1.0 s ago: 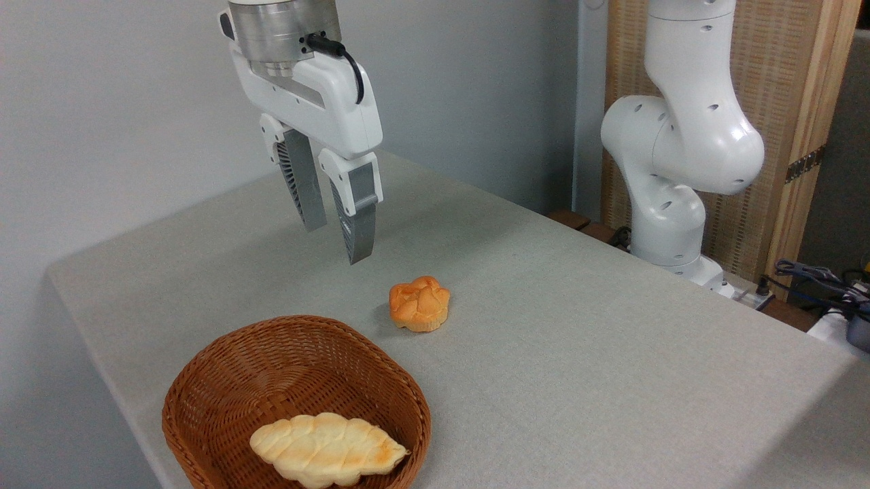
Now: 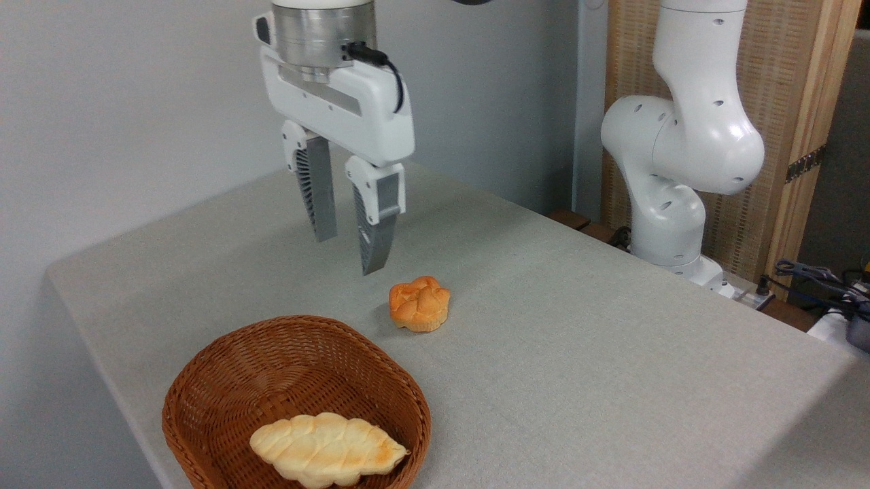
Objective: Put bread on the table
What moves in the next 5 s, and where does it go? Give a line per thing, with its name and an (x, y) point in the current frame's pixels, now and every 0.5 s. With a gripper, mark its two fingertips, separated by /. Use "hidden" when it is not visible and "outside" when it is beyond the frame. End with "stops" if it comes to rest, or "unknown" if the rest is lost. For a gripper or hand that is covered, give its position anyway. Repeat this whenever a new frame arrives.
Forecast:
long pale braided bread: (326, 448) (326, 448) (326, 448) (327, 447) (329, 443) (328, 441) (332, 419) (377, 313) (397, 260) (398, 257) (452, 332)
robot gripper: (326, 239)/(372, 272) (326, 287)/(377, 323) (332, 344)/(371, 388) (337, 403)/(341, 458) (332, 427)/(316, 487) (330, 427)/(313, 482) (331, 412)/(321, 447) (374, 319)/(377, 337) (394, 265)/(411, 281) (391, 260)/(414, 280) (401, 251)/(435, 282)

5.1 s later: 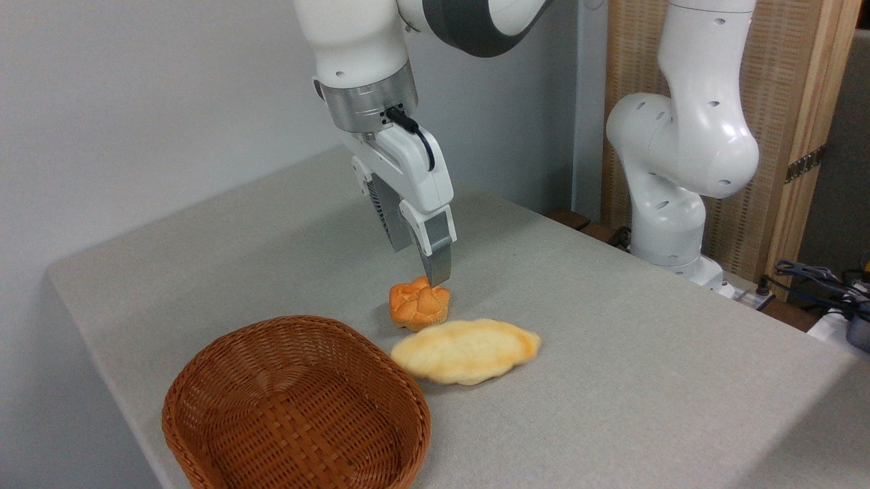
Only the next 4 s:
robot gripper: (404, 249)/(440, 283) (355, 252)/(400, 287) (313, 255)/(363, 290) (302, 249)/(351, 283) (316, 239)/(368, 269) (324, 245)/(374, 275) (326, 245)/(377, 275) (323, 241)/(372, 272) (313, 241)/(362, 272)

